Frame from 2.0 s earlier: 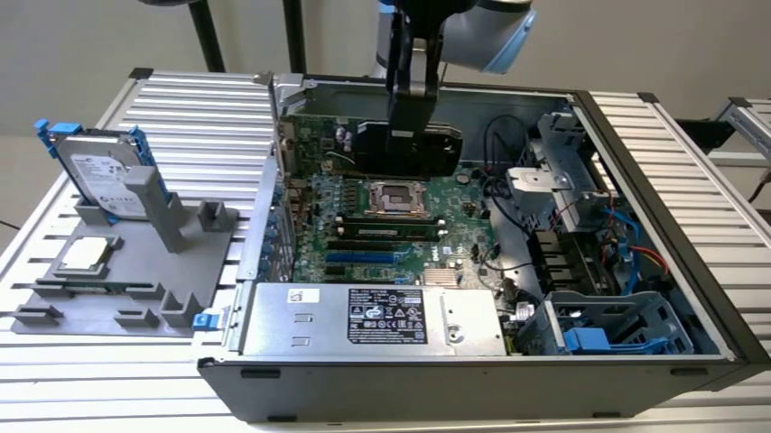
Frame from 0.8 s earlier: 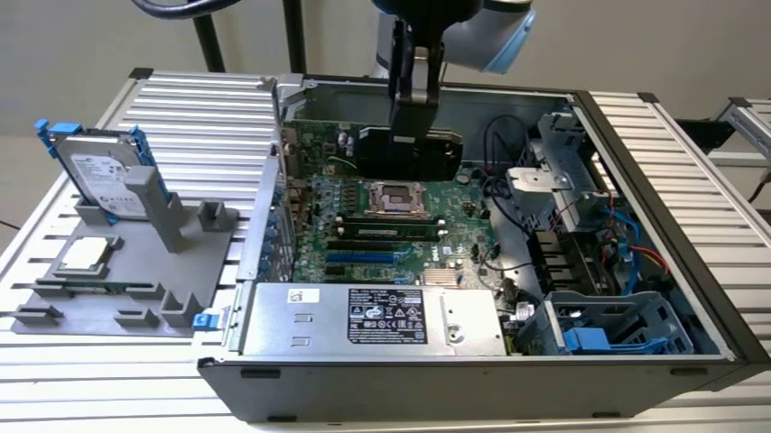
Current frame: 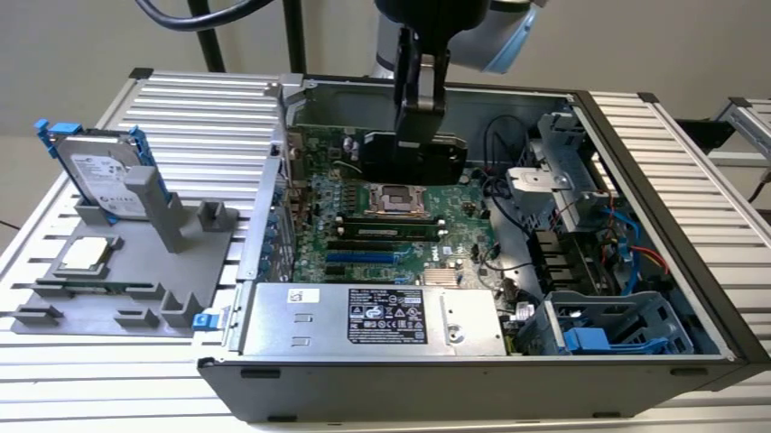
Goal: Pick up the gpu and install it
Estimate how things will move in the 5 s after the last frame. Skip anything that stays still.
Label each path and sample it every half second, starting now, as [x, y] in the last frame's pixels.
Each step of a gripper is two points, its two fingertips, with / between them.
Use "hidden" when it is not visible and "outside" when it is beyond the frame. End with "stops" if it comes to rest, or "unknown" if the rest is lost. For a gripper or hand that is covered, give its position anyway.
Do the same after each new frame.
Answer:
graphics card with black cooler: [373, 154] [375, 157] [376, 159] [378, 162] [380, 165] [382, 167] [386, 170] [390, 173] [392, 175] [394, 178] [396, 180]
gripper: [408, 151]/[408, 151] [409, 154]/[409, 154] [411, 156]/[411, 156] [412, 159]/[412, 159] [412, 162]/[412, 162] [415, 165]/[415, 165] [419, 168]/[419, 168] [423, 170]/[423, 170] [426, 173]/[426, 173] [428, 175]/[428, 175] [430, 178]/[430, 178]

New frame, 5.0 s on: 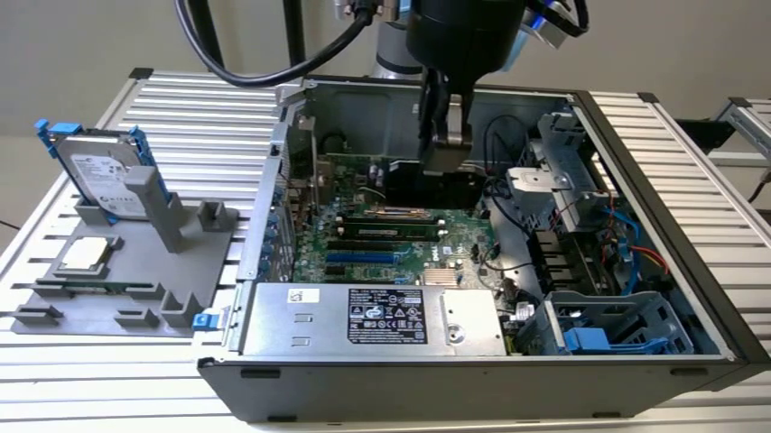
graphics card with black cooler: [396, 180] [398, 183] [398, 184] [398, 186] [398, 190] [397, 191] stops
gripper: [430, 178]/[430, 178] [430, 180]/[430, 180] [430, 181]/[430, 181] [430, 184]/[430, 184] [429, 187]/[429, 187] [429, 189]/[429, 189] stops

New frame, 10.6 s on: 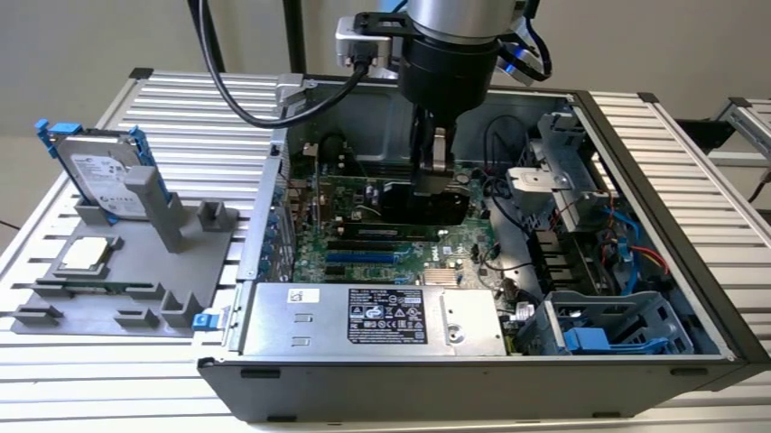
graphics card with black cooler: [390, 200] [390, 200] [390, 200] [389, 204] [386, 207] [383, 211] [379, 215] [376, 216] [373, 218] stops
gripper: [420, 198]/[420, 198] [420, 198]/[420, 198] [420, 198]/[420, 198] [419, 202]/[419, 202] [416, 205]/[416, 205] [411, 209]/[411, 209] [407, 212]/[407, 212] [404, 213]/[404, 213] [401, 214]/[401, 214] stops

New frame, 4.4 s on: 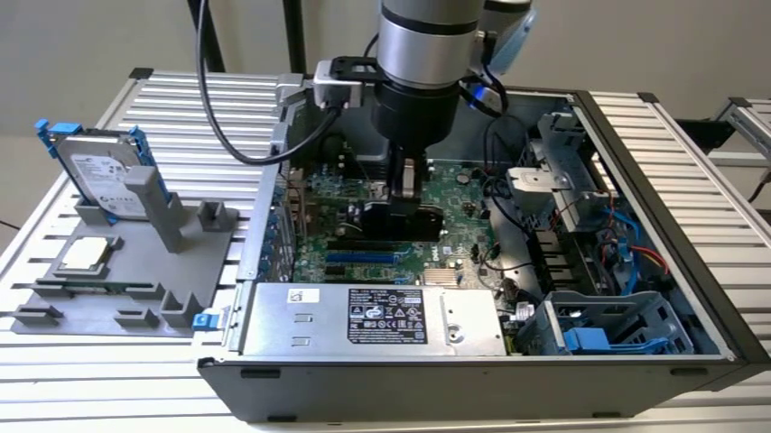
graphics card with black cooler: [371, 219] [369, 220] [369, 221] [369, 221] [366, 223] [364, 226] [361, 228] [359, 230] stops
gripper: [398, 216]/[398, 216] [396, 218]/[396, 218] [396, 218]/[396, 218] [396, 219]/[396, 219] [393, 221]/[393, 221] [389, 223]/[389, 223] [387, 225]/[387, 225] [385, 228]/[385, 228] stops

